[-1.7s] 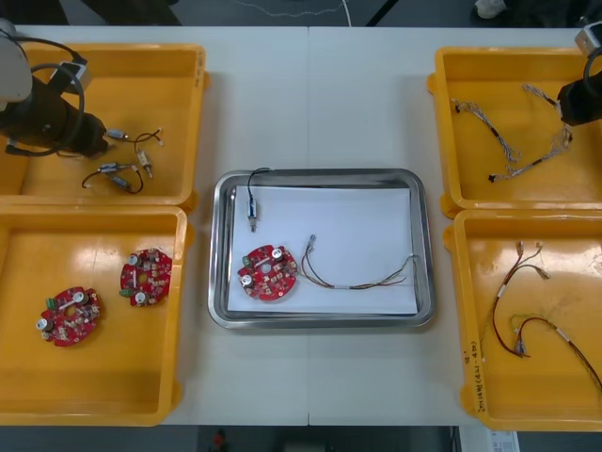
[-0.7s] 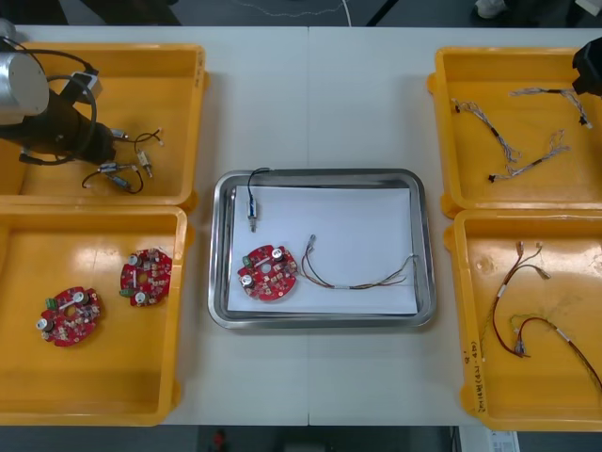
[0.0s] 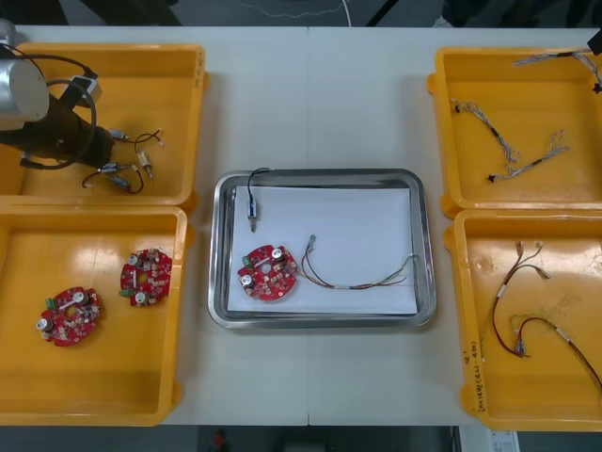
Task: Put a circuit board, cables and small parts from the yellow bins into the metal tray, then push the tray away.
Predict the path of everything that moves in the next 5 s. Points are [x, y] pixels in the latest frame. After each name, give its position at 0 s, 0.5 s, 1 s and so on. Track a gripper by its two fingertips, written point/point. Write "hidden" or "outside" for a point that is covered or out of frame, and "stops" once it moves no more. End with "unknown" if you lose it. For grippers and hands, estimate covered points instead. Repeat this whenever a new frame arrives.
grey wire harness: [563, 63] [492, 75] [426, 106] [382, 163] [367, 199] [358, 213] [354, 220] stops
small blue solenoid with black lead: hidden hidden [82, 154] [67, 141] [71, 137] [88, 135] [103, 137] [116, 137] [116, 137] [120, 134] [165, 153]
robot's left gripper: [109, 159]/[94, 155] [106, 158]/[98, 156] [99, 144]/[91, 142] [89, 135]/[79, 132] [89, 128]/[80, 125] [107, 127]/[96, 125] [124, 128]/[114, 126] [136, 126]/[126, 124] [137, 125]/[126, 124] [139, 122]/[128, 120] [178, 132]/[167, 132]
robot's right gripper: [593, 53]/[593, 52] [514, 52]/[514, 51] [437, 89]/[437, 88] [397, 159]/[397, 159] [370, 191]/[370, 190] [366, 203]/[366, 203] [370, 217]/[370, 217] [367, 229]/[374, 204] [363, 230]/[371, 201] [408, 223]/[420, 191] [463, 197]/[486, 171]

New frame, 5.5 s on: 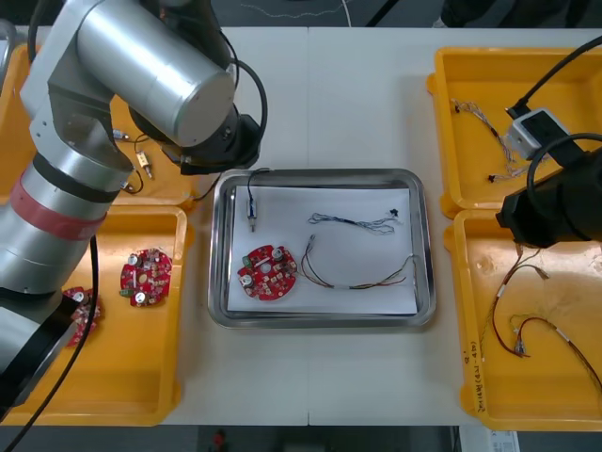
small blue solenoid with black lead: [219, 176] [249, 199] [259, 209] [265, 213] stops
robot's left gripper: [232, 159]/[222, 159] [263, 178]/[253, 179] [274, 193]/[264, 193] [279, 198]/[270, 198] [276, 208]/[266, 208] [288, 205]/[259, 205] [293, 200]/[263, 201] [279, 179]/[248, 184] [235, 157]/[202, 167] [178, 156]/[145, 167] [129, 173]/[95, 179]
robot's right gripper: [501, 220]/[533, 204] [535, 261]/[570, 252] [559, 269]/[595, 263] [560, 270]/[595, 268] [558, 265]/[593, 264] [557, 263]/[592, 264] [561, 262]/[596, 263] [557, 257]/[590, 256] [516, 242]/[546, 233] [442, 235]/[467, 216] [372, 271]/[388, 242]

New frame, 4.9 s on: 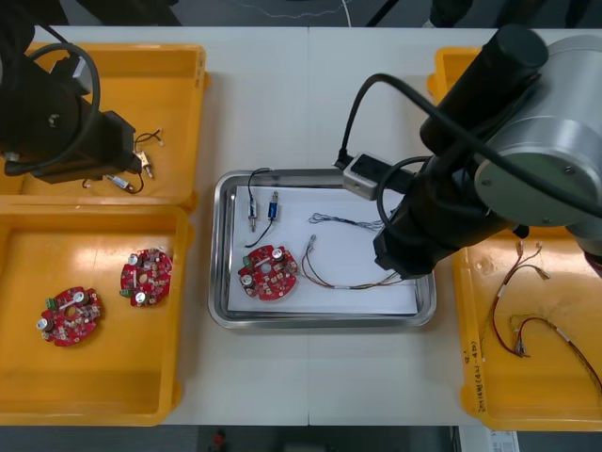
grey wire harness: [354, 222] [354, 222] [354, 222] [354, 222] [354, 222] [354, 222] [354, 205] [356, 179] [357, 152] [352, 129] [349, 109]
small blue solenoid with black lead: [266, 217] [266, 217] [266, 217] [266, 217] [266, 217] [266, 215] [268, 199] [271, 172] [274, 144] [272, 121] [271, 104]
metal tray: [322, 249] [322, 249] [322, 249] [322, 249] [322, 249] [322, 247] [322, 229] [323, 200] [323, 171] [318, 146] [317, 124]
round red circuit board: [268, 273] [268, 273] [268, 273] [268, 273] [268, 273] [268, 271] [269, 252] [271, 223] [273, 193] [269, 168] [270, 147]
small silver solenoid with black lead: [254, 202] [254, 202] [254, 202] [254, 202] [254, 202] [254, 200] [256, 183] [260, 155] [264, 128] [262, 105] [261, 89]
multicoloured wire harness: [356, 269] hidden hidden hidden [356, 269] [356, 268] [356, 250] [356, 222] [356, 193] [351, 168] [349, 145]
robot's left gripper: [137, 170]/[103, 177] [103, 185]/[68, 193] [82, 208]/[47, 216] [54, 226]/[18, 231] [45, 232]/[8, 237] stops
robot's right gripper: [381, 262]/[400, 236] [357, 299]/[363, 265] [328, 327]/[330, 292] [321, 337]/[322, 304] [314, 342]/[314, 309] [316, 335]/[316, 312] [315, 318]/[315, 309] [310, 274]/[310, 265] [316, 240]/[316, 232] [312, 211]/[312, 203] [312, 188]/[312, 180]

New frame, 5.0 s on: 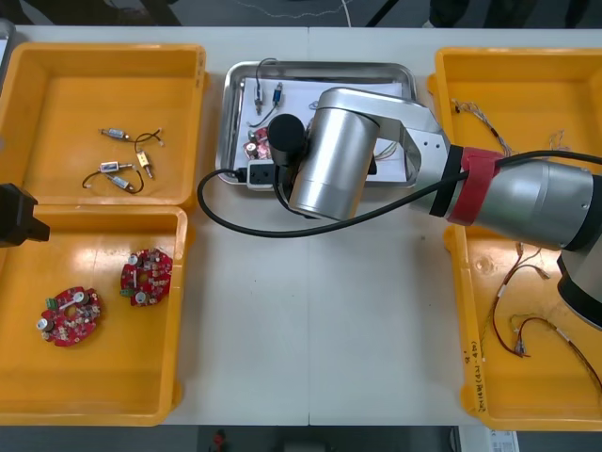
grey wire harness: [349, 109] [345, 91] [350, 80] [351, 74] stops
small blue solenoid with black lead: [271, 104] [268, 87] [273, 73] [274, 66] stops
metal tray: [317, 124] [314, 105] [317, 93] [319, 87] stops
round red circuit board: [270, 147] [267, 128] [270, 114] [272, 107] stops
small silver solenoid with black lead: [261, 89] [258, 72] [263, 58] [263, 51] stops
multicoloured wire harness: [349, 145] [345, 126] [348, 116] [349, 108] stops
robot's right gripper: [312, 188]/[312, 180] [309, 167]/[309, 160] [309, 152]/[310, 145] [309, 146]/[310, 138] [310, 165]/[312, 137] [302, 173]/[305, 143] [335, 194]/[339, 160] [360, 195]/[380, 166] [429, 215]/[459, 201] [507, 202]/[542, 202] [567, 232]/outside

